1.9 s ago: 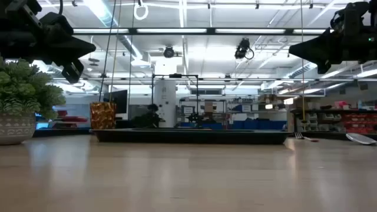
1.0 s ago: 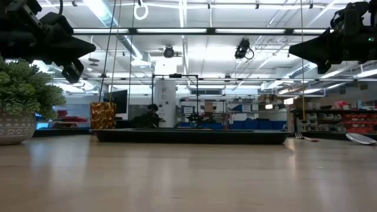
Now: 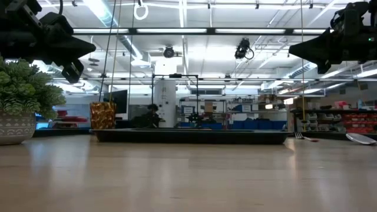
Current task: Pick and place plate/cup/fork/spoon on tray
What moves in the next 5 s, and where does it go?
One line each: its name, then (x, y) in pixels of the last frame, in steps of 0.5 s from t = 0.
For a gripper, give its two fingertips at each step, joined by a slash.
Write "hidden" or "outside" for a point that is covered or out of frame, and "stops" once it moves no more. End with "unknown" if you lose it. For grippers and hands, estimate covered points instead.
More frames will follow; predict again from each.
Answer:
robot's right gripper: (290, 50)/(289, 51) (290, 50)/(289, 51) (290, 50)/(289, 51) (290, 50)/(289, 51) (289, 50)/(289, 51) (294, 26)/(294, 28) (295, 20)/(294, 23) (279, 15)/(278, 18) (239, 44)/(235, 46) (235, 127)/(232, 120) (232, 142)/(231, 136)

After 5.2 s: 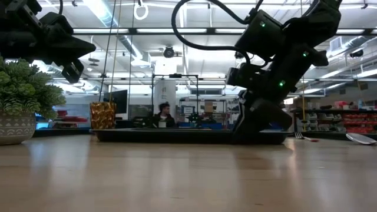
black rectangular tray: (191, 135) (188, 134) (183, 125) (234, 122) (220, 128) (205, 134) (191, 140) (191, 139) (191, 139) (191, 139) (190, 142)
robot's right gripper: (232, 140)/(232, 138) (240, 135)/(238, 134) (267, 123)/(264, 124) (265, 113)/(266, 118) (287, 89)/(280, 95) (279, 98)/(273, 109) (332, 32)/(309, 59) outside outside outside outside

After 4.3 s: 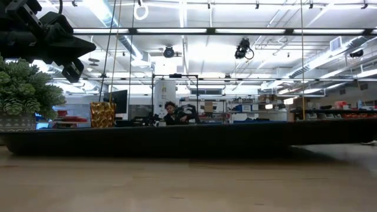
dark round plate: hidden hidden hidden hidden hidden hidden hidden (241, 22) (190, 67) (194, 91) (198, 114)
robot's right gripper: outside outside outside outside outside outside outside outside (221, 81)/(220, 81) (212, 123)/(212, 121) (210, 81)/(208, 79)

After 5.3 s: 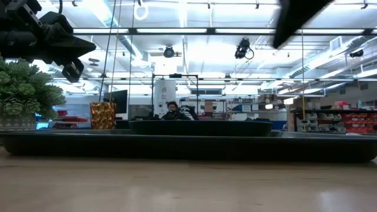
spoon with wooden handle: (365, 140) (365, 140) (365, 140) (365, 140) (365, 140) (370, 140) (370, 140) (365, 139) (340, 124) (314, 105) (291, 125)
robot's right gripper: (277, 51)/(276, 49) outside outside outside outside outside outside outside (357, 125)/(362, 126) (292, 90)/(297, 94) (285, 125)/(293, 129)

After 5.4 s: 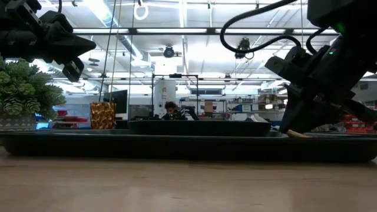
robot's right gripper: (281, 132)/(289, 135) (276, 129)/(284, 134) (276, 130)/(283, 134) (292, 140)/(295, 141) (274, 110)/(275, 111) (334, 124)/(328, 126) (326, 135)/(320, 135) (303, 142)/(299, 141) (273, 106)/(271, 107) (283, 82)/(288, 83) (292, 115)/(304, 114)

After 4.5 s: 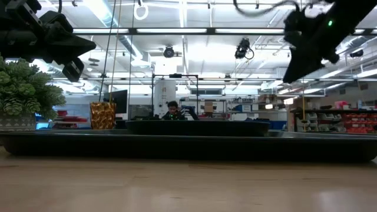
fork with red handle: hidden hidden hidden hidden hidden (285, 124) (279, 113) (286, 117) (283, 130) (283, 137) (283, 137)
robot's right gripper: (283, 82)/(288, 83) (292, 115)/(304, 114) (300, 133)/(311, 130) (302, 139)/(310, 138) (301, 139)/(304, 139) (274, 119)/(275, 119) (269, 118)/(270, 118) (275, 105)/(277, 106) (284, 129)/(289, 129) (289, 127)/(293, 127) (283, 110)/(287, 110)

